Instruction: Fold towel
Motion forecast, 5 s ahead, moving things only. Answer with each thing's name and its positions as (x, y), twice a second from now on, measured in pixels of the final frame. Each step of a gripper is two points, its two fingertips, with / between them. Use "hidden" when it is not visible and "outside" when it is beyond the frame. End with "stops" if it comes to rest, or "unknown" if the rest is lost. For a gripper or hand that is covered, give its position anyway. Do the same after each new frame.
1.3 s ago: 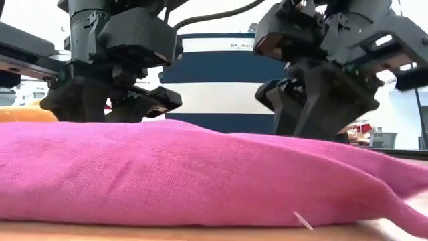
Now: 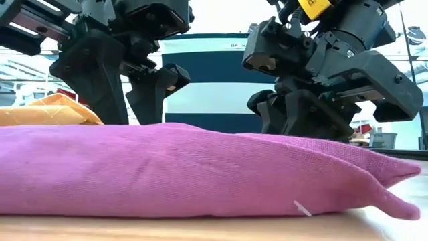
magenta towel: (197, 171) (192, 169) (188, 166) (183, 164) (179, 163) (174, 162) (170, 160) (182, 156) (203, 127) (232, 98) (244, 99)
robot's left gripper: (152, 140)/(118, 138) (163, 151)/(134, 156) (153, 173)/(120, 177) (164, 146)/(143, 146) (168, 153)/(151, 151) (156, 166)/(143, 170) (148, 172)/(137, 176) (152, 169)/(152, 169) (183, 91)/(183, 91) (187, 35)/(187, 35) outside
robot's right gripper: (270, 184)/(260, 179) (285, 192)/(284, 192) (286, 194)/(286, 194) (273, 188)/(273, 188) (267, 184)/(267, 184) (267, 184)/(267, 184) (267, 184)/(267, 184) (265, 180)/(265, 180) (268, 98)/(268, 98) (278, 29)/(278, 29) outside

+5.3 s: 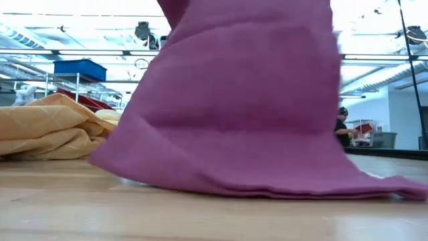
magenta towel: (242, 107) (245, 101) (249, 94) (251, 91) (253, 98) (249, 98) (254, 98) (255, 107) (257, 106) (222, 90) (158, 68)
robot's left gripper: outside outside outside outside (216, 17)/(216, 17) (206, 15)/(206, 15) (204, 18)/(204, 18) (204, 51)/(204, 51) (205, 50)/(205, 50) outside outside
robot's right gripper: outside (289, 2)/(289, 2) outside outside (311, 21)/(311, 21) (316, 23)/(316, 23) (328, 12)/(328, 12) (332, 47)/(332, 47) (335, 47)/(335, 47) outside outside

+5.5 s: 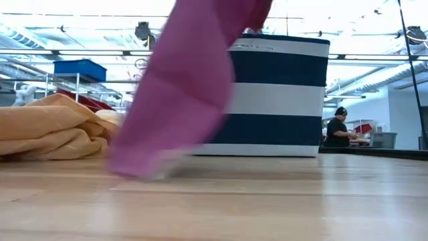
magenta towel: (187, 86) (201, 91) (144, 89) (124, 94) (197, 117) (208, 133) (217, 147) stops
robot's left gripper: outside outside outside outside (229, 13)/(228, 13) (243, 48)/(240, 51) (231, 36)/(220, 30) (201, 40)/(175, 26) (183, 115)/(151, 111) (142, 145)/(93, 146) (160, 179)/(128, 191)
robot's right gripper: outside outside/(337, 2) outside/(333, 11) (280, 70)/(272, 75) (312, 90)/(298, 97) (378, 99)/(358, 103) (361, 120)/(352, 117) (367, 154)/(358, 147) (344, 168)/(340, 160) (340, 163)/(340, 163) (341, 165)/(341, 165)

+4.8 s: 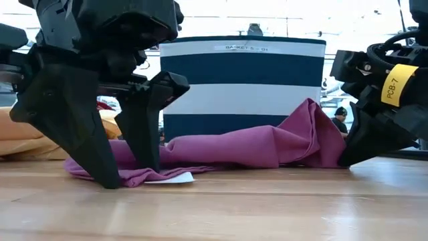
magenta towel: (215, 147) (215, 149) (227, 114) (238, 79) (247, 80) (253, 86) (251, 122) (234, 145) (212, 163) (211, 175) (214, 176)
robot's left gripper: (153, 175)/(112, 189) (148, 184)/(146, 185) (136, 61)/(136, 61) outside outside outside (100, 105)/(100, 105) (63, 96)/(59, 95) (56, 97)/(26, 88) outside (14, 108)/outside
robot's right gripper: (341, 164)/(341, 164) (343, 165)/(342, 165) (356, 100)/(356, 100) (372, 39)/(372, 39) (356, 51)/(356, 51) (380, 34)/(380, 34) outside outside outside/(402, 123) (423, 125)/(399, 128) outside/(410, 164)

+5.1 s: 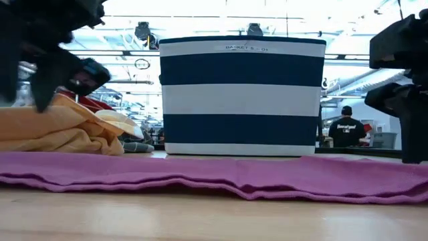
robot's left gripper: (44, 110)/(14, 101) (84, 153)/(61, 152) (118, 150)/(100, 149) (137, 145)/(122, 145) (142, 137)/(126, 137) (148, 133)/(132, 134) (151, 129)/(135, 130) (152, 129)/(137, 131) (158, 124)/(143, 126) stops
robot's right gripper: outside/(414, 168) outside (401, 113)/(388, 119) (318, 58)/(318, 76) (269, 31)/(272, 50) (283, 99)/(290, 108) (287, 129)/(298, 132) (338, 116)/(353, 118) (361, 150)/(379, 150) (366, 157)/(385, 154) (372, 177)/(390, 173)

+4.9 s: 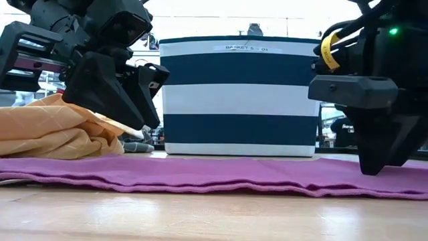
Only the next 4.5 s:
magenta towel: (214, 176) (217, 174) (235, 166) (232, 158) (204, 151) (181, 154) (161, 164) (152, 169) (152, 169) (146, 169)
robot's left gripper: (156, 125)/(140, 126) (156, 125)/(140, 126) (155, 125)/(140, 127) (154, 127)/(139, 128) (155, 127)/(139, 129) (155, 127)/(139, 129) (152, 130)/(136, 132) (142, 147)/(128, 152) (132, 157)/(119, 161) (140, 154)/(129, 159)
robot's right gripper: (372, 177)/(391, 172) (377, 177)/(378, 177) (349, 134)/(349, 134) (282, 125)/(282, 125) (225, 107)/(225, 107) (199, 105)/(200, 106) (160, 121)/(188, 135) (203, 129)/(223, 133) (201, 145)/(217, 141) (171, 158)/(188, 154)

